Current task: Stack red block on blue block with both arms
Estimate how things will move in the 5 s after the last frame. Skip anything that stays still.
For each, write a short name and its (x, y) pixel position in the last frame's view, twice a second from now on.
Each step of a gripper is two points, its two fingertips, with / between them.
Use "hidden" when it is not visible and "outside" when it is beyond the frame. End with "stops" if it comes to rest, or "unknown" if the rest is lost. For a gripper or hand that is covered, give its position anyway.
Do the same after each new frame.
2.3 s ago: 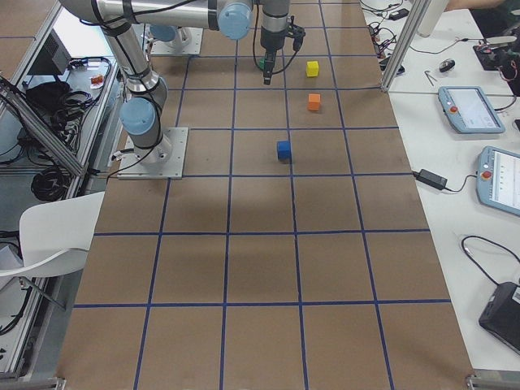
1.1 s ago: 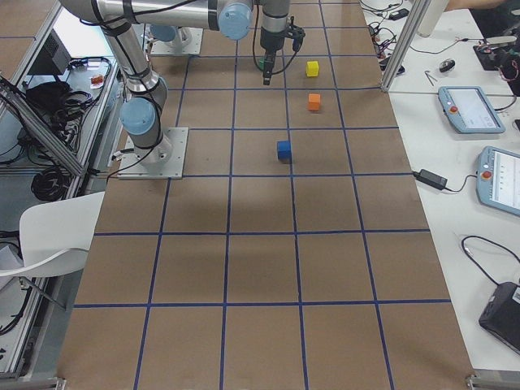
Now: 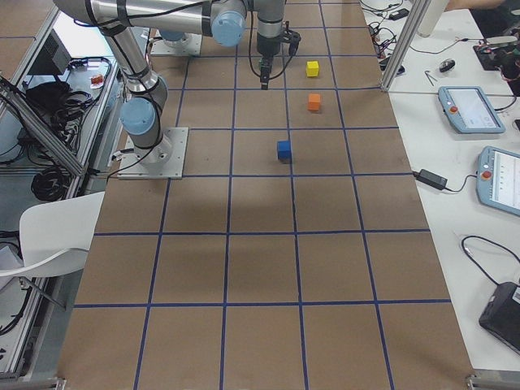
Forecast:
red block: hidden hidden hidden hidden hidden (294, 57) (292, 72) (290, 84) stops
robot's left gripper: (265, 23)/(266, 33) (263, 30)/(263, 41) (265, 37)/(265, 45) (270, 35)/(270, 41) (284, 38)/(284, 44) (292, 58)/(293, 64) (290, 73)/(291, 79) (288, 81)/(288, 88) (298, 61)/(297, 72) (299, 12)/(299, 23) outside
robot's right gripper: (268, 74)/(265, 89) (272, 70)/(269, 85) (273, 69)/(270, 85) (273, 69)/(270, 84) (273, 69)/(270, 84) (273, 69)/(270, 84) (273, 71)/(270, 86) (274, 70)/(270, 86) (273, 71)/(270, 86) (275, 73)/(272, 88) (289, 72)/(288, 88)

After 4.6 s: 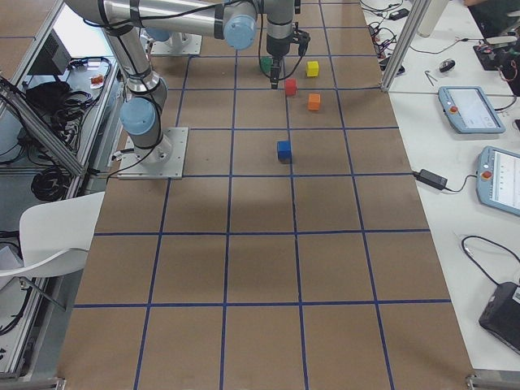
red block: (290, 87) (290, 87) (290, 87) (290, 87) (290, 87) (291, 86) (291, 85) (295, 83) (300, 81) (297, 101) (295, 116)
robot's left gripper: (298, 4)/(298, 15) outside stops
robot's right gripper: (277, 73)/(274, 89) (290, 72)/(289, 88) (296, 75)/(296, 90) (293, 77)/(294, 91) (289, 76)/(289, 91) (286, 77)/(286, 92) (288, 81)/(288, 92) (294, 77)/(294, 86) (297, 78)/(296, 86) (295, 95)/(294, 104) (290, 115)/(291, 126)

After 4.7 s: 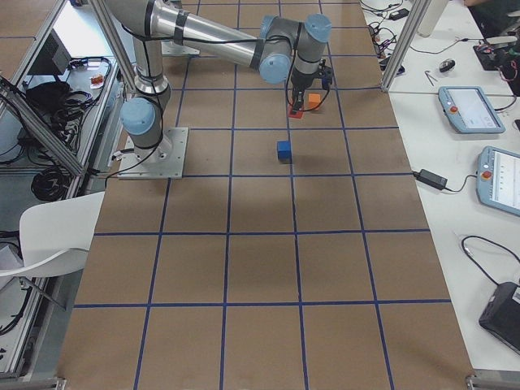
red block: (296, 110) (294, 120) (293, 131) (291, 137) (289, 139) (288, 139) (287, 140) stops
robot's right gripper: (293, 104)/(293, 114) (289, 120)/(291, 130) (289, 129)/(292, 140) (288, 133)/(291, 143) (286, 134)/(288, 145) (285, 135)/(287, 145) (283, 136)/(285, 146) (282, 136)/(284, 146) (281, 137)/(283, 148) (281, 134)/(284, 149) (283, 128)/(286, 146)

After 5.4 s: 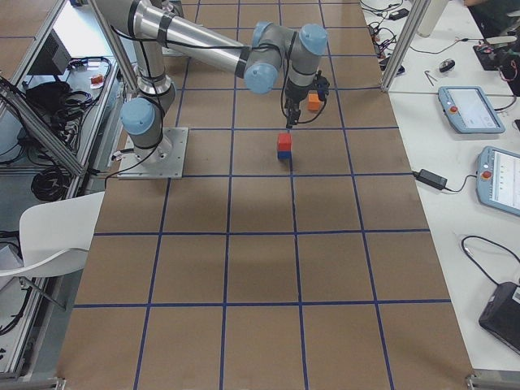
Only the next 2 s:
robot's right gripper: (287, 109)/(289, 127) (286, 72)/(284, 89) (280, 57)/(278, 72) stops

